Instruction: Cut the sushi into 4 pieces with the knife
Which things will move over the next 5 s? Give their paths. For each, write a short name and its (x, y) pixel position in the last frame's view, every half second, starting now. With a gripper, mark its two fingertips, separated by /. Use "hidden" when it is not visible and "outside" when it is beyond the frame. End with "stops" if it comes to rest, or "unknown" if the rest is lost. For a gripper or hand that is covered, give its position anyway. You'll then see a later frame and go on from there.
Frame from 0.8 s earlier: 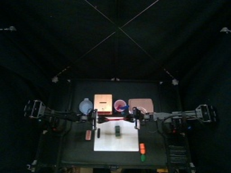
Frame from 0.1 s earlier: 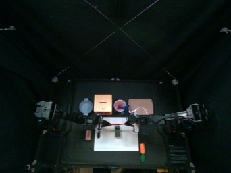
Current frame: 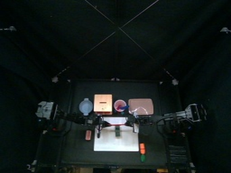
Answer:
red knife: (118, 125) (118, 126) (118, 126) (118, 126) (118, 127) (118, 129) (118, 128) (118, 126) (119, 129) (119, 133) (119, 133)
left gripper: (111, 126)/(111, 125) (112, 127)/(112, 126) (112, 127)/(112, 126) (112, 127)/(112, 126) (112, 128)/(112, 127) (112, 129)/(112, 128) (112, 129)/(112, 127) (113, 127)/(113, 126) (113, 130)/(113, 129) (113, 134)/(113, 133) (112, 134)/(113, 133)
right gripper: (124, 124)/(124, 125) (124, 125)/(124, 126) (124, 125)/(124, 126) (124, 125)/(124, 127) (124, 126)/(124, 128) (124, 128)/(124, 129) (124, 127)/(124, 128) (124, 125)/(124, 126) (124, 128)/(125, 129) (125, 131)/(125, 133) (124, 132)/(125, 133)

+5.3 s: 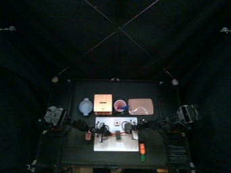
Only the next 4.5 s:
toy sushi piece: (118, 133) (118, 132) (117, 127) stops
toy sushi piece: (118, 136) (118, 136) (118, 136) (118, 136) (118, 136) (119, 135) (119, 134) (119, 133) (118, 129) (118, 129)
left gripper: (112, 135)/(113, 134) (112, 135)/(113, 134) (113, 130)/(113, 129) (113, 133)/(113, 132) (113, 137)/(114, 136) (113, 138)/(113, 137) (113, 137)/(114, 136) (113, 136)/(114, 135) (114, 133)/(114, 131) (113, 136)/(114, 131)

